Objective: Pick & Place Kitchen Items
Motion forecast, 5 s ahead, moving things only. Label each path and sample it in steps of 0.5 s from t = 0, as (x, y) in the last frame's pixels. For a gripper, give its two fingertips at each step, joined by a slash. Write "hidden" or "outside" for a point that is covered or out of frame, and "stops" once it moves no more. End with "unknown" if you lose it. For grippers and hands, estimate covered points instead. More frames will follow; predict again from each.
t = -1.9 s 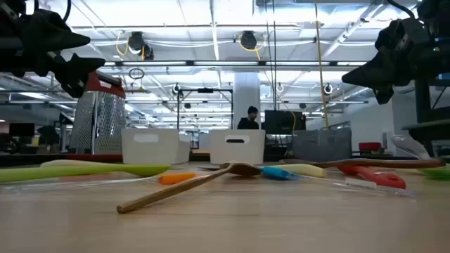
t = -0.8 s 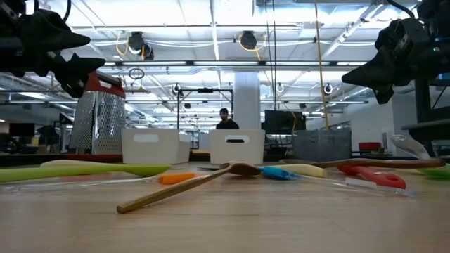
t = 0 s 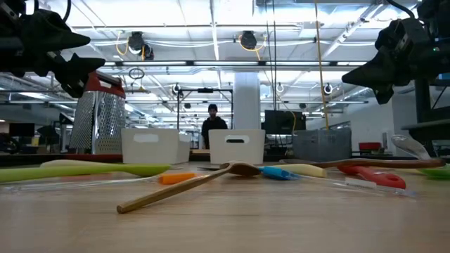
robot's left gripper: (105, 62)/(89, 42) (105, 62)/(89, 42) (113, 62)/(103, 47) (112, 39)/(102, 20) (115, 35)/(104, 10) (96, 70)/(92, 34) (122, 85)/(124, 52) (112, 90)/(119, 57) (135, 98)/(145, 73) (128, 91)/(134, 64) (78, 140)/(91, 130)

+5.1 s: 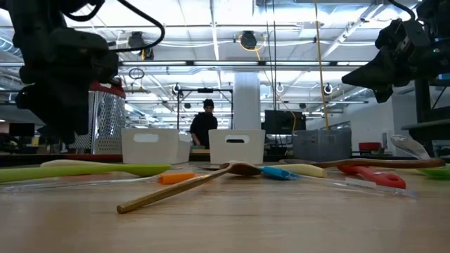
red silicone brush with clear handle: (56, 176) (56, 176) (56, 176) (56, 176) (56, 174) (56, 172) (56, 167) (55, 162) (54, 156) (76, 107) (175, 43)
robot's left gripper: (75, 145)/(87, 135) (78, 145)/(91, 137) (80, 145)/(90, 137) (75, 166)/(83, 163) (76, 183)/(85, 184) (75, 188)/(78, 192) (75, 189)/(78, 191) (77, 180)/(80, 181) (74, 170)/(76, 170) (111, 111)/(117, 103) (208, 48)/(212, 40)

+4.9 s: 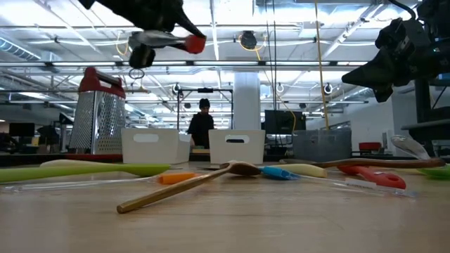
red silicone brush with clear handle: (167, 41) (207, 53) (253, 44) (272, 40) (273, 38) (275, 35) (280, 28) (279, 28) stops
robot's left gripper: (201, 48)/(205, 39) (219, 50)/(223, 42) (268, 30)/(272, 22) (278, 36)/(283, 29) (284, 28)/(288, 20) (288, 20)/(291, 12) (290, 14)/(293, 5) (291, 12)/(294, 2) (292, 12)/(295, 3) (292, 13)/(295, 3) (290, 19)/outside
robot's right gripper: (343, 82)/(343, 82) (335, 54)/(335, 55) (310, 41)/(309, 48) (284, 39)/(284, 54) (283, 30)/(281, 49) (283, 16)/(279, 43) (275, 12)/(272, 43) (273, 12)/(269, 37) (272, 17)/(271, 25) stops

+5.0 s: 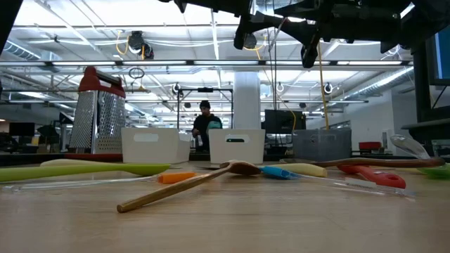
red silicone brush with clear handle: (278, 32) (279, 47) (279, 62) (294, 80) (309, 80) (315, 97) (316, 104) (314, 119) (313, 153) stops
robot's left gripper: (290, 19)/outside (284, 28)/(293, 2) (265, 27)/(272, 4) (246, 41)/(256, 21) (246, 47)/(256, 27) (248, 43)/(258, 21) (249, 42)/(259, 21) (249, 42)/(259, 21) (249, 42)/(259, 21) (247, 44)/(257, 23) (239, 54)/(249, 34)
robot's right gripper: (272, 18)/(271, 26) (272, 19)/(271, 27) (272, 48)/(273, 55) (288, 79)/(290, 85) (301, 77)/(304, 82) (306, 106)/(310, 110) (305, 113)/(309, 117) (304, 112)/(310, 118) (310, 121)/(313, 123) (301, 99)/(301, 99) (323, 76)/(323, 76)

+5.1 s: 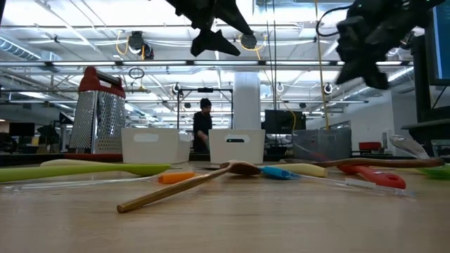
robot's left gripper: (239, 54)/(250, 34) (240, 51)/(251, 34) (214, 73)/(224, 56) (175, 65)/(182, 45) stops
robot's right gripper: (339, 86)/(339, 86) (379, 99)/(379, 99) (412, 132)/(414, 132) (400, 133)/(407, 138) (381, 132)/(400, 144) (372, 148)/(392, 158) (358, 143)/(378, 151) (370, 147)/(391, 153) (369, 148)/(390, 154) (382, 176)/(402, 175) (406, 188)/(428, 184)

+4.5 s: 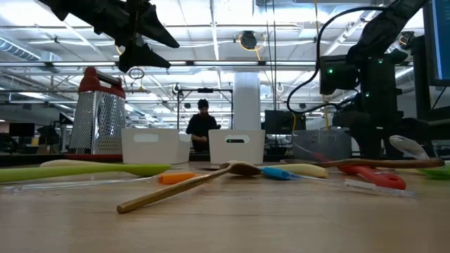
yellow silicone brush with clear handle: (392, 169) (392, 169) (392, 169) (393, 168) (391, 159) (379, 139) (356, 113) (314, 77) (316, 92) (311, 115) (304, 127)
robot's right gripper: (382, 176)/(402, 175) (406, 188)/(428, 184) (407, 188)/(429, 184) (412, 187)/(419, 185) (387, 167)/(391, 167) (362, 143)/(363, 144) (310, 92)/(311, 94) (312, 93)/(312, 94) (315, 109)/(316, 110) (316, 117)/(318, 119) (318, 124)/(319, 126)

